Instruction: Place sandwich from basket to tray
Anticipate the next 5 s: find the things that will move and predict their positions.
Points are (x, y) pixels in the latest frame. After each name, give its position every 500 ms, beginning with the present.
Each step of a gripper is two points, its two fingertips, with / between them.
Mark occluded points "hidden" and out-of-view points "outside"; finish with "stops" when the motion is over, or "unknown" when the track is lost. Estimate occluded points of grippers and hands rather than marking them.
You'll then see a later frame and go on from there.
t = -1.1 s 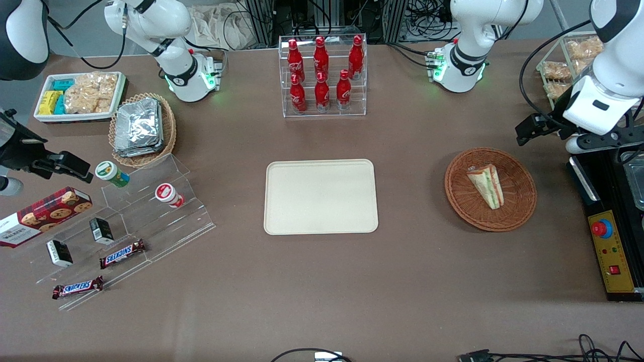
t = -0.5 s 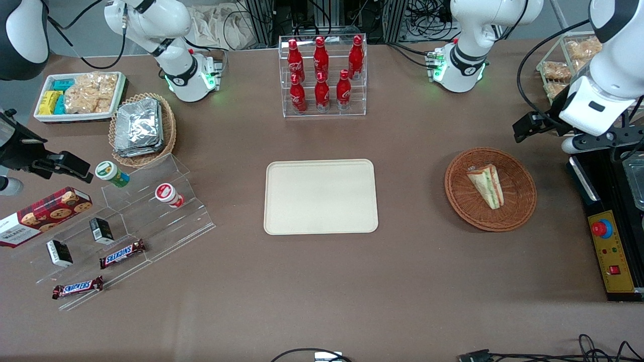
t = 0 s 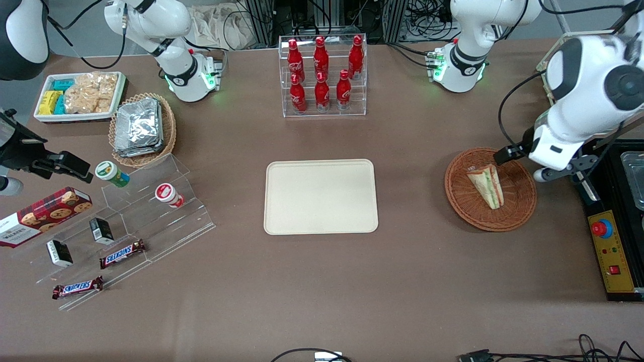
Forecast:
wrapped triangular sandwich: (487, 185) (487, 185) (487, 185) (486, 186) (487, 180) (489, 172) (490, 164) hidden hidden hidden hidden
gripper: (498, 163)/(529, 153) (485, 181)/(511, 171) (477, 192)/(500, 182) (481, 190)/(491, 186) (492, 179)/(497, 176) (524, 152)/(530, 150) (468, 153)/(474, 153) (372, 160)/(377, 160) (350, 187)/(355, 187) (351, 200)/(356, 200) (353, 201)/(358, 201)

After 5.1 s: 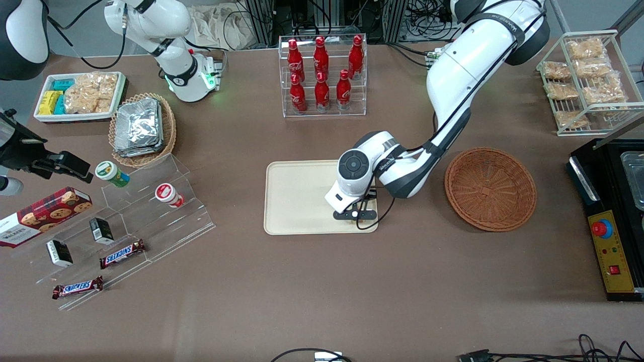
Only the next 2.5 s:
gripper: (353, 201)/(358, 201) (344, 201)/(366, 200) (343, 199)/(371, 195) (405, 182)/(440, 175) (503, 151)/(539, 143) (529, 145)/(568, 139)

